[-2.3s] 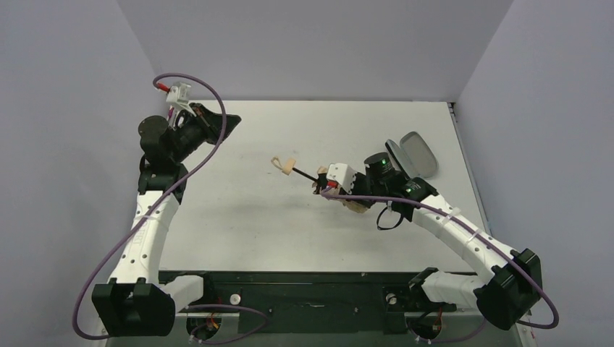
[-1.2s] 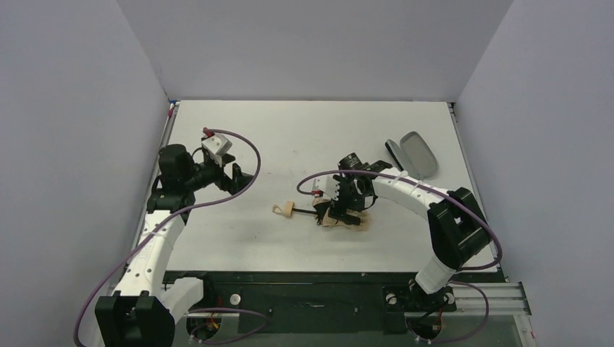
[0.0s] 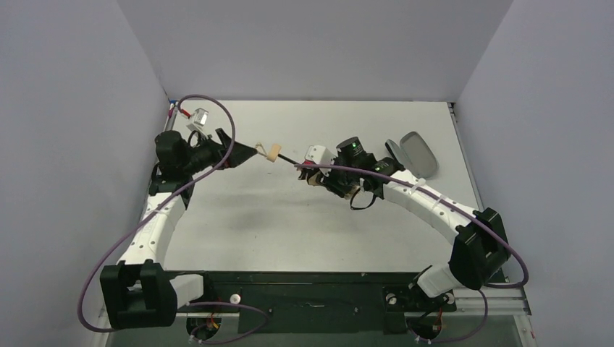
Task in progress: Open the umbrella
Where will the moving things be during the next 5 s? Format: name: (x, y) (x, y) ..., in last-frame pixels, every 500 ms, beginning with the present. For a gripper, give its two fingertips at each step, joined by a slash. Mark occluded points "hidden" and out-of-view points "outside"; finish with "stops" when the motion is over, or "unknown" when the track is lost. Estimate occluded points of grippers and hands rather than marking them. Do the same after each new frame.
beige and black folding umbrella: (320, 175) (320, 177) (319, 178) (319, 178) (322, 180) (322, 180) (320, 180) (318, 181) (320, 183) (333, 198) (327, 170)
left gripper: (257, 151)/(223, 129) (260, 151)/(239, 137) (263, 151)/(255, 145) (253, 147)/(251, 142) (240, 144)/(238, 140) (238, 149)/(236, 144) (235, 150)/(233, 145) (232, 153)/(231, 149) (226, 148)/(220, 142) (200, 112)/(160, 97) (238, 133)/(223, 127)
right gripper: (323, 186)/(329, 173) (323, 188)/(329, 175) (323, 190)/(329, 177) (330, 192)/(335, 179) (341, 196)/(345, 184) (343, 198)/(348, 185) (343, 198)/(347, 186) (340, 199)/(345, 187) (342, 201)/(347, 189) (360, 216)/(364, 202) (343, 196)/(350, 182)

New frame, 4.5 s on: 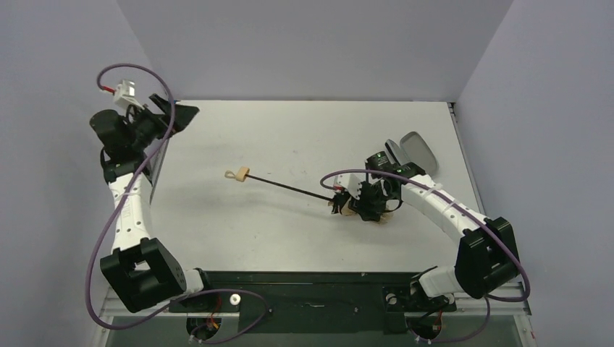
beige and black folding umbrella: (334, 199) (327, 168) (314, 141) (301, 140) (296, 141) (289, 138) (271, 133) (281, 139) (286, 141) (281, 137) (259, 129)
left gripper: (199, 109)/(156, 94) (241, 135)/(227, 130) (289, 157)/(275, 147) (303, 152)/(289, 139) (305, 146)/(291, 133) (300, 144)/(287, 131) (283, 137)/(274, 126) (294, 148)/(281, 131) (298, 150)/(285, 133) (295, 146)/(283, 131) (275, 136)/(269, 125)
right gripper: (361, 217)/(366, 203) (342, 194)/(349, 181) (314, 169)/(323, 155) (300, 171)/(309, 156) (296, 175)/(305, 159) (298, 170)/(307, 153) (313, 150)/(324, 137) (300, 165)/(309, 148) (301, 163)/(309, 149) (304, 162)/(311, 152) (308, 169)/(316, 161)

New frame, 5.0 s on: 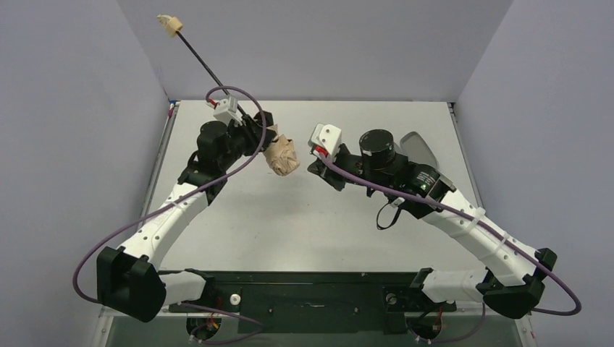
beige and black folding umbrella: (259, 129) (273, 125) (285, 121) (288, 119) (289, 117) (283, 120) (292, 152) (293, 169) (293, 175) stops
left gripper: (275, 136)/(269, 125) (286, 128)/(275, 115) (294, 121)/(279, 107) (295, 117)/(280, 102) (295, 114)/(280, 98) (280, 117)/(273, 99) (283, 150)/(281, 130) (304, 175)/(302, 161) (314, 186)/(313, 173) (316, 186)/(316, 171) (318, 187)/(318, 178)
right gripper: (308, 169)/(316, 161) (305, 161)/(315, 146) (303, 156)/(317, 133) (297, 150)/(314, 122) (287, 151)/(312, 118) (287, 155)/(305, 132) (307, 185)/(318, 168) (315, 198)/(323, 180) (317, 201)/(324, 183) stops

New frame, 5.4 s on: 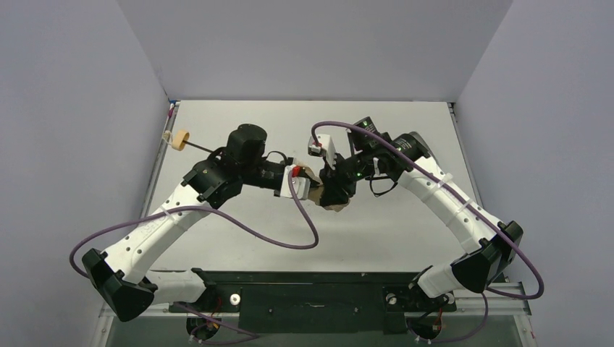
beige and black folding umbrella: (296, 178) (298, 171) (302, 157) (312, 125) (301, 115) (286, 124) (285, 133) (290, 159) (298, 172) (300, 176) (302, 180)
left gripper: (319, 189)/(319, 182) (316, 193)/(317, 189) (305, 205)/(306, 199) (283, 155)/(281, 152) (274, 114)/(271, 111) (276, 100)/(273, 95) (280, 103)/(277, 98) (296, 140)/(296, 133) (291, 156)/(290, 148) (293, 153)/(293, 145) (295, 149)/(295, 142)
right gripper: (321, 204)/(327, 186) (322, 199)/(329, 181) (323, 185)/(331, 169) (323, 156)/(333, 143) (309, 150)/(321, 137) (297, 161)/(310, 148) (303, 166)/(315, 153) (330, 154)/(345, 143) (339, 155)/(353, 144) (335, 161)/(345, 149) (330, 167)/(336, 155)

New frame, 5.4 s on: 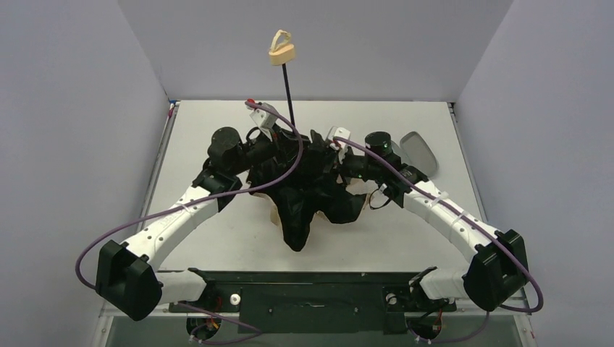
beige and black folding umbrella: (304, 183) (307, 186) (313, 185) (318, 189) (315, 183) (317, 185) (319, 185) (324, 180) (315, 180) (303, 176) (301, 178)
left gripper: (297, 147)/(297, 139) (292, 144)/(292, 136) (291, 139)/(291, 131) (290, 134)/(289, 126) (290, 133)/(289, 125) (298, 137)/(297, 130) (302, 135)/(302, 128) (294, 152)/(294, 143) (283, 159)/(285, 150) (264, 154)/(269, 147) (262, 147)/(266, 140)
right gripper: (326, 173)/(329, 160) (345, 173)/(347, 159) (326, 171)/(327, 159) (300, 181)/(300, 168) (310, 178)/(311, 165) (316, 152)/(319, 140) (308, 142)/(311, 132) (309, 138)/(313, 128) (310, 136)/(314, 126) (313, 135)/(318, 125) (315, 135)/(320, 125)

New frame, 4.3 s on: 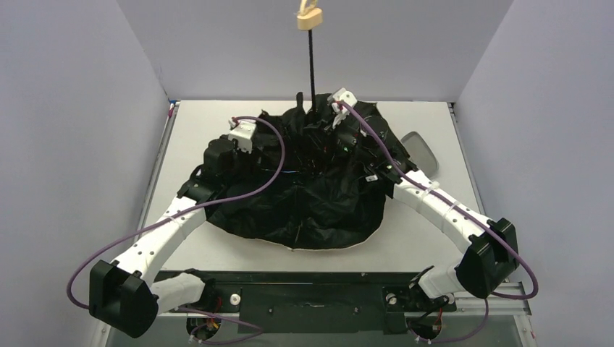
beige and black folding umbrella: (304, 175) (302, 177) (300, 179) (299, 180) (305, 181) (306, 184) (293, 187) (290, 167) (292, 157) (294, 159) (296, 164)
left gripper: (265, 156)/(270, 150) (262, 149)/(267, 142) (260, 142)/(265, 135) (256, 135)/(260, 128) (274, 145)/(274, 135) (332, 177)/(330, 162) (338, 208)/(339, 195) (332, 198)/(333, 186) (316, 152)/(315, 138) (312, 149)/(310, 137) (315, 155)/(313, 144)
right gripper: (312, 135)/(317, 126) (315, 135)/(319, 125) (317, 134)/(322, 125) (320, 134)/(325, 124) (322, 132)/(327, 122) (320, 131)/(324, 121) (316, 126)/(321, 116) (321, 118)/(326, 108) (320, 121)/(324, 112) stops

